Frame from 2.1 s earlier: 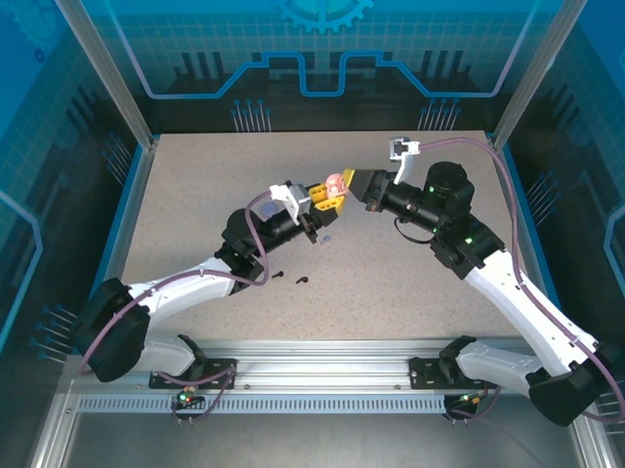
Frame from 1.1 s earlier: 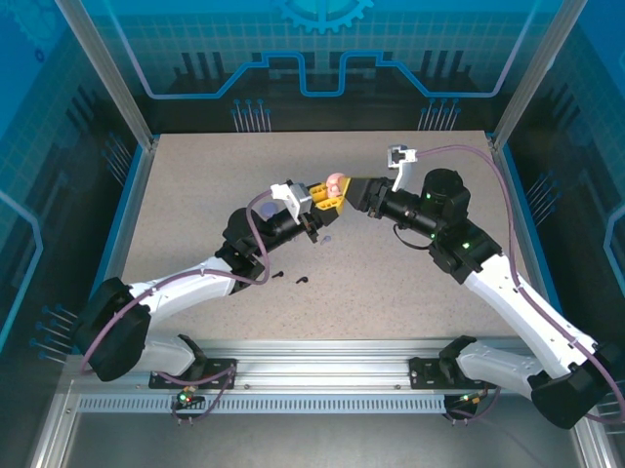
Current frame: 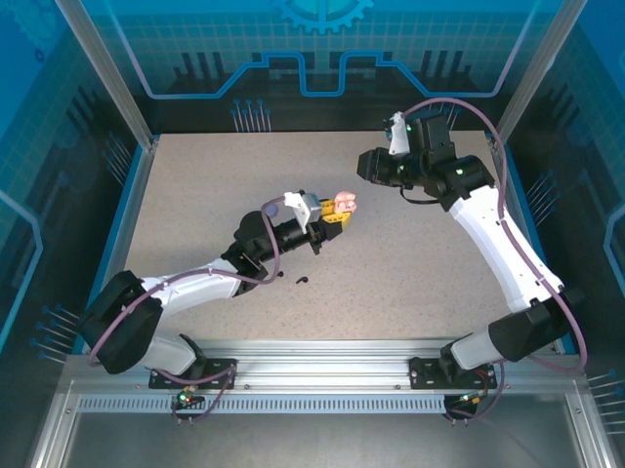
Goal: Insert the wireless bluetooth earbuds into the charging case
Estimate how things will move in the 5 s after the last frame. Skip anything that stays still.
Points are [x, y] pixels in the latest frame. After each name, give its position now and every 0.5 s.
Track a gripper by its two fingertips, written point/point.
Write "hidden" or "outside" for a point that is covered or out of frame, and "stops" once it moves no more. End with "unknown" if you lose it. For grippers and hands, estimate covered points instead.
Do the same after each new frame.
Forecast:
pink charging case: [345, 204] [351, 205] [357, 207] [362, 204] [382, 197] hidden hidden [407, 215] [407, 217] hidden hidden
robot's left gripper: [345, 207]/[348, 213] [351, 207]/[355, 212] [357, 206]/[360, 211] [358, 206]/[362, 210] [381, 203]/[384, 203] [399, 207]/[403, 205] [399, 214]/[408, 207] [380, 215]/[399, 208] [341, 179]/[375, 176] [264, 203]/[293, 192] [232, 225]/[257, 208]
robot's right gripper: [359, 166]/[365, 168] [344, 177]/[349, 177] [357, 192]/[361, 192] [365, 193]/[392, 200] [414, 208]/[439, 225] [426, 212]/[449, 231] [423, 211]/[447, 231] [423, 209]/[446, 229] [422, 209]/[449, 232] [389, 228]/[420, 244] [349, 240]/[384, 252]

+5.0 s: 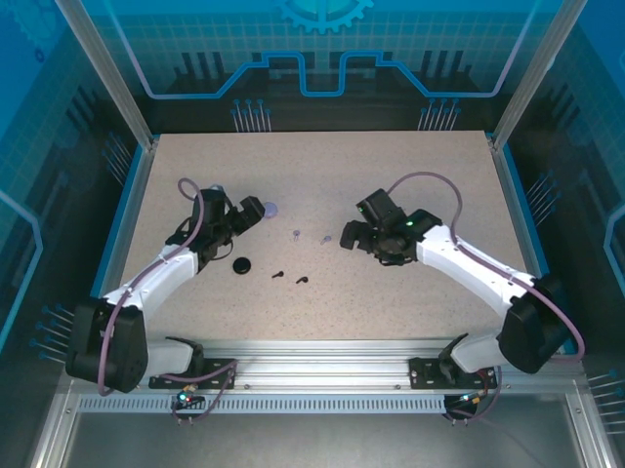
robot's left gripper: [232, 225]/[257, 207] [232, 249]/[258, 232] [235, 261]/[261, 244] [238, 264]/[265, 249] [232, 267]/[263, 259] [235, 275]/[260, 268] [236, 274]/[255, 269] [239, 266]/[255, 263] [291, 254]/[308, 252] [336, 272]/[352, 273] [340, 278]/[357, 279]
robot's right gripper: [350, 240]/[384, 252] [327, 245]/[362, 252] [327, 245]/[362, 252] [325, 243]/[360, 251] [332, 240]/[366, 248] [341, 237]/[375, 247] [345, 234]/[378, 245] [348, 233]/[381, 243] [377, 231]/[409, 246] [397, 230]/[426, 249] [402, 231]/[431, 250]

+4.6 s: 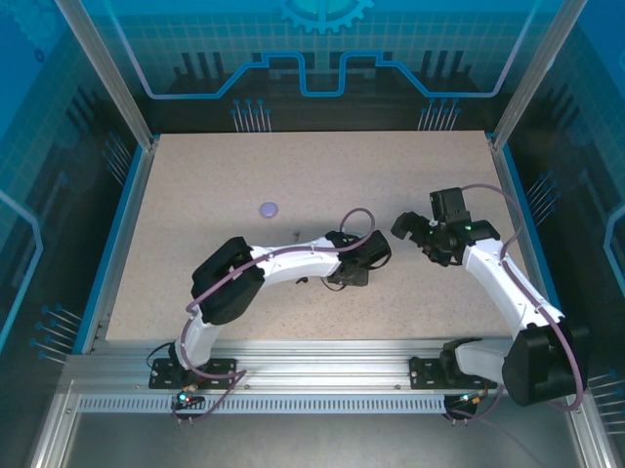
robot's left gripper: [339, 275]/[355, 276] [340, 277]/[358, 279] [340, 271]/[368, 274] [320, 217]/[357, 219] [264, 186]/[300, 179] [247, 180]/[282, 171] [243, 189]/[278, 180] [247, 191]/[281, 183] [252, 198]/[285, 190] [254, 201]/[287, 193] [257, 200]/[289, 192]
robot's right gripper: [399, 230]/[428, 249] [402, 232]/[431, 251] [408, 234]/[437, 254] [404, 237]/[434, 257] [362, 269]/[392, 289] [336, 265]/[364, 287] [328, 258]/[355, 279] [334, 252]/[363, 272] [339, 260]/[364, 280] [344, 265]/[364, 284] [346, 269]/[362, 283]

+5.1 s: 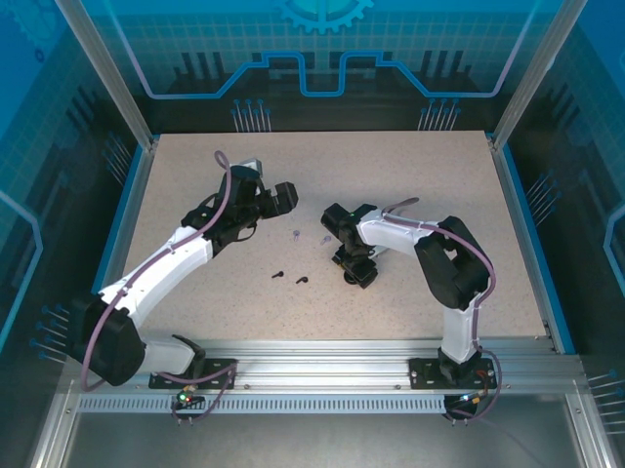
black charging case: [353, 276] [359, 263] [365, 250] [363, 237] [352, 225] [344, 223] [344, 222] [344, 222] [341, 222] [328, 220] [327, 223]
robot's left gripper: [257, 200]/[289, 192] [259, 211]/[289, 200] [273, 238]/[296, 228] [309, 243]/[328, 239] [329, 237]/[342, 236] [331, 228]/[341, 226] [335, 221]/[342, 219] [338, 221]/[342, 220] [339, 224]/[342, 222] [322, 216]/[325, 215] [323, 220]/[326, 221]
robot's right gripper: [346, 269]/[361, 283] [348, 270]/[359, 280] [362, 251]/[371, 262] [360, 227]/[368, 240] [348, 218]/[356, 231] [338, 217]/[346, 229] [338, 215]/[346, 228] [338, 215]/[346, 228] [343, 202]/[359, 229] [365, 216]/[385, 232] [339, 225]/[358, 226]

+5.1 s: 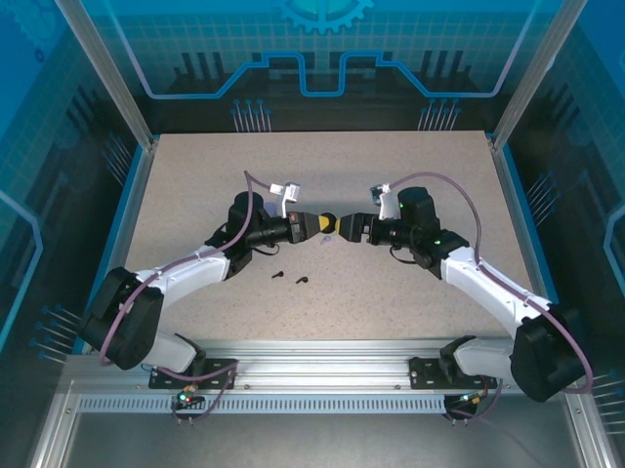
black charging case: [327, 223] [327, 223] [326, 221] [326, 220] [326, 219] [325, 217] [325, 216] [327, 216] [334, 217] [340, 218] [343, 219]
robot's right gripper: [338, 224]/[356, 225] [333, 221]/[350, 222] [343, 217]/[359, 221] [341, 224]/[352, 224] [334, 222]/[343, 222] [331, 220]/[338, 220] [332, 218]/[332, 218] [334, 217]/[334, 217] [346, 212]/[347, 212] [352, 214]/[353, 214] [352, 216]/[353, 216]

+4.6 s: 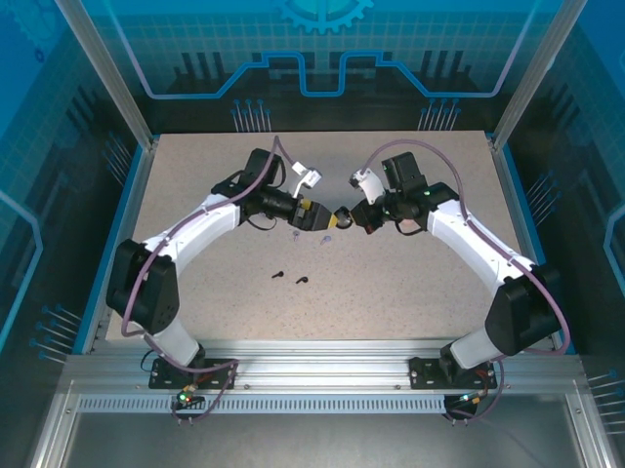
black charging case: [342, 218] [343, 219] [343, 219] [343, 219] [338, 221] [334, 222] [310, 211] [281, 200] [255, 193] [250, 191] [246, 189]
robot's left gripper: [321, 215]/[335, 222] [332, 220]/[339, 223] [336, 222]/[340, 223] [340, 225]/[343, 226] [342, 226]/[343, 226] [335, 229]/[337, 229] [312, 222]/[314, 225] [281, 204]/[285, 206] [256, 198]/[262, 198] [252, 197]/[257, 198] [249, 196]/[254, 196]
robot's right gripper: [353, 215]/[353, 215] [352, 216]/[353, 216] [352, 216]/[352, 216] [352, 216]/[352, 216] [352, 216]/[353, 216] [367, 195]/[383, 187] [362, 219]/[381, 220] [322, 269]/[343, 273] [297, 278]/[317, 286] [287, 277]/[307, 286] [283, 275]/[302, 284]

